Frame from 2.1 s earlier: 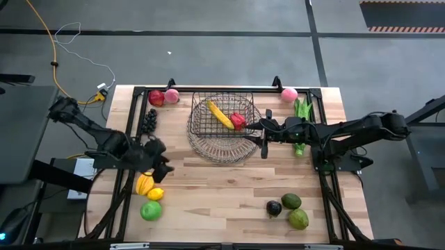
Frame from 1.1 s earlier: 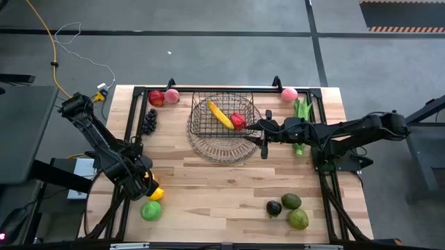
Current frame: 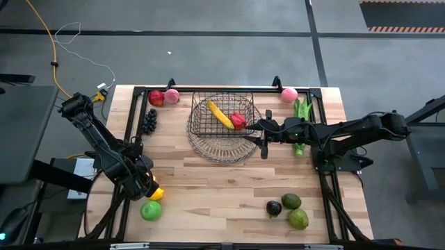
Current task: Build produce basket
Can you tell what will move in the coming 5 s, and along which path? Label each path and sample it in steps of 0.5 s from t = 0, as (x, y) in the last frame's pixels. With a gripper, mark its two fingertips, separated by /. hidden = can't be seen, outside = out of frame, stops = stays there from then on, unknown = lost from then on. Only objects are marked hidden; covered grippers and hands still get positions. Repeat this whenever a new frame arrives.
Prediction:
yellow star fruit: (147, 183) (163, 175) (190, 146) (200, 140) (211, 133) (210, 132) (210, 130) (211, 129) (212, 128) (215, 129) (225, 129)
robot's left gripper: (145, 180)/(146, 181) (161, 173)/(162, 173) (188, 147)/(188, 147) (206, 141)/(206, 141) (203, 133)/(203, 134) (203, 133)/(203, 133) (203, 130)/(203, 130) (205, 130)/(205, 130) (205, 129)/(205, 130) (204, 129)/(205, 132) (192, 126)/(194, 135)
robot's right gripper: (243, 136)/(244, 128) (243, 136)/(244, 128) (243, 136)/(244, 128) (243, 136)/(244, 128) (242, 136)/(243, 128) (231, 136)/(232, 128) (218, 139)/(219, 130) (216, 138)/(217, 130) (216, 135)/(216, 130) (217, 132)/(217, 132) (234, 128)/(234, 128)

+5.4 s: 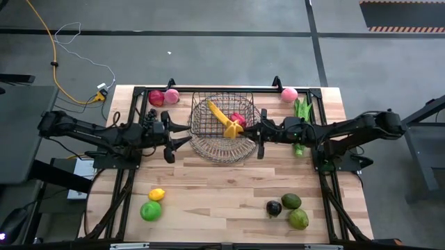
yellow star fruit: (233, 129) (232, 117) (231, 105) (230, 102) (228, 108) (229, 113) stops
robot's left gripper: (191, 128)/(192, 136) (191, 127)/(192, 135) (191, 127)/(192, 136) (191, 126)/(192, 135) (191, 126)/(192, 135) (191, 126)/(192, 135) (191, 126)/(192, 135) (190, 126)/(192, 134) (191, 126)/(192, 134) (191, 129)/(192, 138) (197, 131)/(198, 144)
robot's right gripper: (238, 131)/(238, 131) (238, 122)/(238, 122) (235, 105)/(235, 105) (232, 106)/(232, 106) (231, 108)/(233, 106) (230, 114)/(235, 108) (244, 134)/(246, 125) stops

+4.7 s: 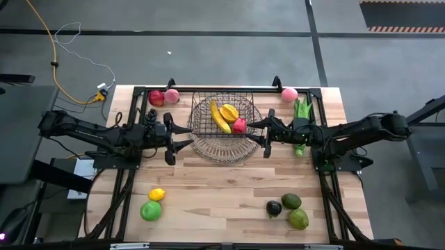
robot's left gripper: (193, 131)/(194, 140) (198, 130)/(199, 145) (198, 136)/(199, 153) (170, 171)/(174, 187) (157, 183)/(161, 200) (154, 184)/(158, 201) (154, 184)/(158, 199) (158, 185)/(159, 193) (177, 172)/(177, 180) (200, 147)/(200, 156) (199, 130)/(200, 138)

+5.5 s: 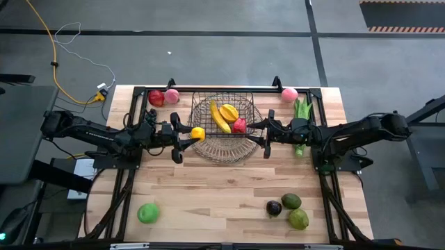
yellow lemon: (197, 134) (200, 124) (203, 113) (202, 116) (202, 121) stops
robot's left gripper: (199, 130)/(200, 138) (199, 118)/(202, 124) (204, 110)/(209, 115) (201, 107)/(208, 113) (205, 110)/(213, 120) (190, 122)/(193, 136) (184, 124)/(186, 138) stops
robot's right gripper: (245, 135)/(246, 126) (245, 133)/(247, 124) (245, 133)/(247, 124) (245, 133)/(247, 124) (245, 133)/(247, 124) (245, 131)/(247, 123) (247, 123)/(251, 115) (270, 97)/(278, 95) (278, 97)/(290, 96) (283, 91)/(296, 92) (282, 92)/(294, 90)

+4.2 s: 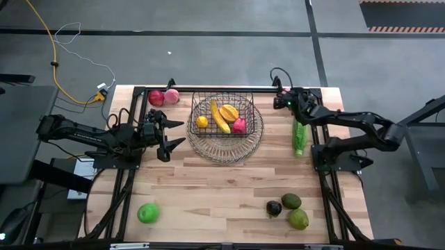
pink peach: (289, 95) hidden (289, 95) (289, 95) (289, 95) (289, 95) (289, 96) (289, 97) (287, 102) (270, 114) (255, 126)
robot's right gripper: (282, 95)/(295, 95) (283, 90)/(295, 91) (283, 91)/(295, 88) (285, 92)/(297, 89) (284, 91)/(297, 91) (283, 94)/(295, 94) (283, 95)/(294, 95) (284, 96)/(294, 95) (275, 102)/(283, 98) (264, 121)/(270, 115) (255, 126)/(256, 116)

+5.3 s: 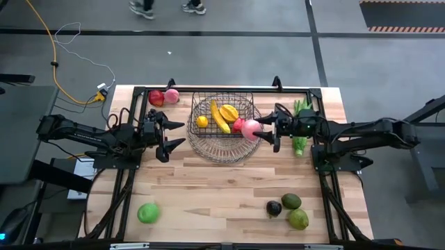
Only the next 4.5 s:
pink peach: (252, 130) (248, 127) (239, 122) (213, 119) (209, 118) (210, 124) (211, 125) (212, 126) stops
robot's right gripper: (253, 132)/(254, 122) (253, 132)/(254, 121) (240, 123)/(242, 113) (213, 121)/(216, 112) (207, 120)/(212, 112) (207, 125)/(212, 117) (209, 127)/(213, 119) (210, 127)/(214, 119) (208, 129)/(215, 117) (222, 127)/(229, 112)

